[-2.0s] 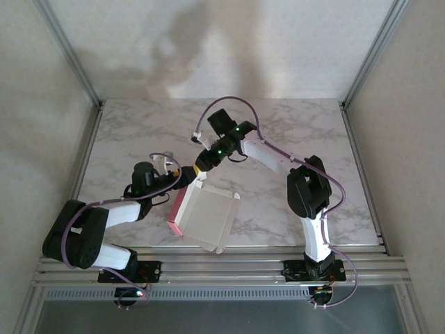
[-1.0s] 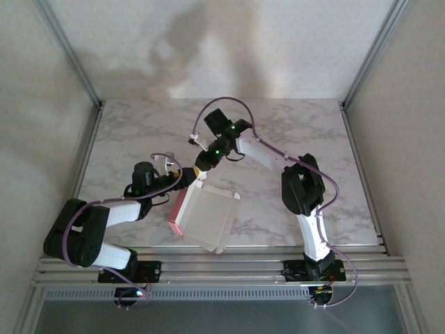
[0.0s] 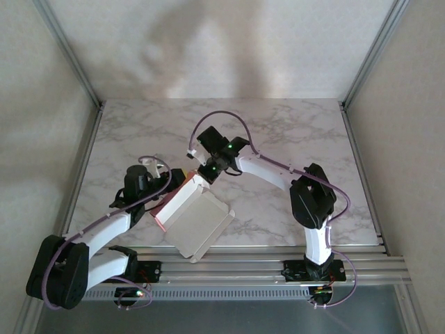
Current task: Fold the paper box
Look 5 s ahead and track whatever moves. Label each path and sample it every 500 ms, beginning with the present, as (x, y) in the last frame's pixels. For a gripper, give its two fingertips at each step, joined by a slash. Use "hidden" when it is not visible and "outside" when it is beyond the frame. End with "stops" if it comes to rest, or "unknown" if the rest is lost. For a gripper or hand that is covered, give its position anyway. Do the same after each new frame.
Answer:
pink and white paper box: (191, 214) (194, 216) (195, 204) (195, 199) (194, 195) (194, 193) (194, 192) (195, 193) (197, 194) (195, 197) (195, 200)
robot's left gripper: (179, 175)/(185, 172) (179, 177)/(186, 174) (177, 162)/(186, 157) (177, 167)/(188, 163) (173, 167)/(183, 162) (173, 166)/(182, 161) (173, 164)/(182, 159) (175, 164)/(184, 160) (176, 169)/(186, 163) (177, 158)/(188, 153) (178, 161)/(189, 156)
robot's right gripper: (203, 174)/(203, 174) (203, 173)/(203, 173) (203, 162)/(203, 162) (200, 154)/(200, 154) (200, 157)/(200, 157) (200, 157)/(200, 157) (201, 159)/(201, 159) (201, 162)/(201, 162) (202, 163)/(202, 163) (198, 165)/(198, 165) (197, 167)/(197, 167)

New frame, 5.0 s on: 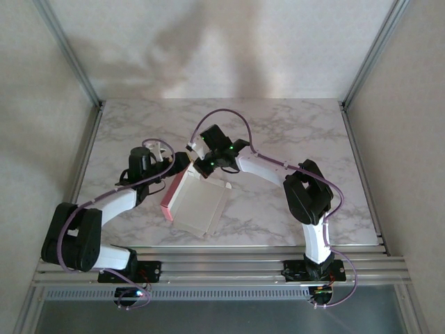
robot's left gripper: (178, 162)/(189, 157) (181, 163)/(191, 158) (181, 163)/(191, 159) (181, 163)/(191, 159) (181, 164)/(191, 160) (181, 164)/(190, 160) (182, 164)/(191, 160) (187, 164)/(194, 160) (190, 161)/(196, 156) (195, 158)/(199, 152) (197, 157)/(200, 151)
robot's right gripper: (197, 167)/(197, 167) (197, 168)/(197, 168) (197, 169)/(198, 168) (206, 166)/(207, 166) (207, 167)/(207, 167) (199, 170)/(201, 169) (194, 174)/(197, 172) (192, 172)/(195, 170) (194, 169)/(199, 167) (196, 164)/(201, 162) (200, 161)/(200, 161)

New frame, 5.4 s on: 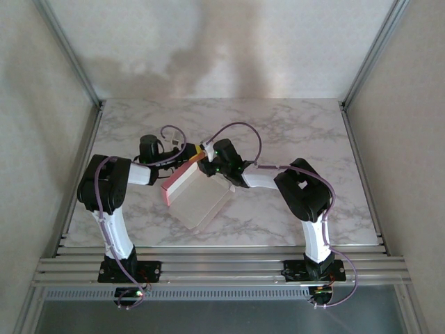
robot's left gripper: (199, 158)/(202, 152) (199, 157)/(202, 151) (199, 157)/(203, 151) (199, 156)/(203, 150) (198, 156)/(203, 149) (190, 151)/(200, 143) (181, 148)/(196, 143) (178, 164)/(198, 162) (177, 167)/(198, 166) stops
robot's right gripper: (199, 162)/(202, 160) (200, 160)/(200, 159) (199, 159)/(202, 158) (200, 158)/(201, 158) (201, 158)/(204, 157) (209, 171)/(219, 167) (220, 183)/(231, 185) (229, 196)/(237, 200) (227, 196)/(232, 200) stops

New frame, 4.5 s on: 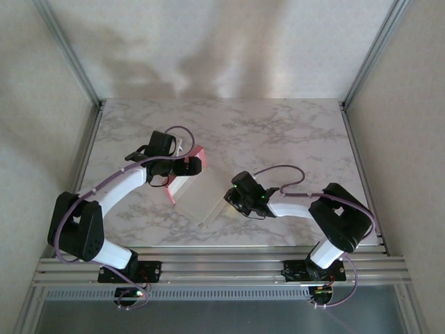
pink and white paper box: (197, 186) (197, 186) (195, 184) (195, 183) (195, 182) (195, 182) (200, 181) (223, 176) (233, 178) (233, 184) (234, 190)
robot's left gripper: (177, 168)/(198, 167) (177, 168)/(199, 167) (179, 169)/(200, 167) (179, 169)/(200, 168) (180, 169)/(201, 168) (183, 170)/(203, 168) (181, 169)/(201, 165) (170, 147)/(188, 144) (190, 146)/(203, 148) (204, 147)/(212, 155) (210, 145)/(215, 155)
robot's right gripper: (227, 198)/(231, 201) (226, 197)/(229, 200) (222, 192)/(224, 194) (220, 188)/(223, 190) (219, 186)/(222, 188) (218, 183)/(220, 185) (222, 183)/(222, 183) (242, 158)/(242, 158) (241, 156)/(241, 156) (239, 160)/(239, 160) (236, 160)/(242, 157)

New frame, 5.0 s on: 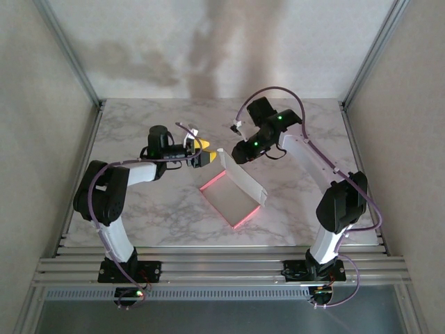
pink and white paper box: (234, 190) (231, 191) (229, 192) (227, 193) (225, 193) (227, 193) (228, 195) (228, 196) (228, 197) (230, 194) (228, 192)
robot's left gripper: (210, 145)/(215, 155) (209, 147)/(215, 156) (207, 146)/(212, 156) (204, 151)/(210, 161) (205, 158)/(208, 164) (208, 163)/(211, 166) (211, 163)/(213, 164) (210, 167)/(213, 168) (207, 170)/(209, 171) (204, 170)/(208, 173) (197, 163)/(207, 170)
robot's right gripper: (236, 160)/(242, 157) (231, 165)/(238, 160) (230, 164)/(233, 162) (223, 163)/(223, 163) (221, 164)/(221, 164) (223, 163)/(223, 163) (224, 163)/(224, 163) (225, 163)/(225, 163) (223, 165)/(223, 165) (223, 163)/(223, 163) (218, 165)/(218, 165)

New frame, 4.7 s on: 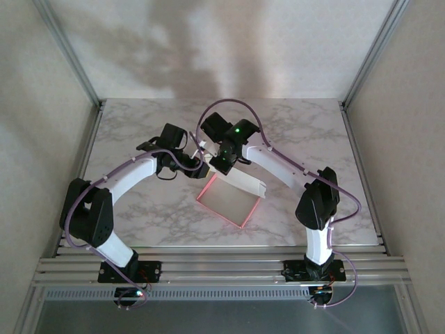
pink and white paper box: (231, 192) (227, 192) (223, 191) (219, 191) (222, 197) (225, 200) stops
robot's left gripper: (203, 168)/(209, 171) (196, 159)/(205, 167) (194, 156)/(204, 168) (186, 155)/(198, 168) (184, 149)/(194, 160) (188, 153)/(196, 164) (191, 155)/(198, 167) (195, 160)/(202, 171) (199, 167)/(204, 176) (199, 172)/(201, 176) (200, 176)/(201, 177)
robot's right gripper: (222, 164)/(222, 164) (216, 163)/(216, 163) (215, 164)/(215, 164) (210, 164)/(210, 164) (215, 171)/(215, 171) (216, 172)/(216, 172) (216, 180)/(222, 171) (230, 188)/(234, 183) stops

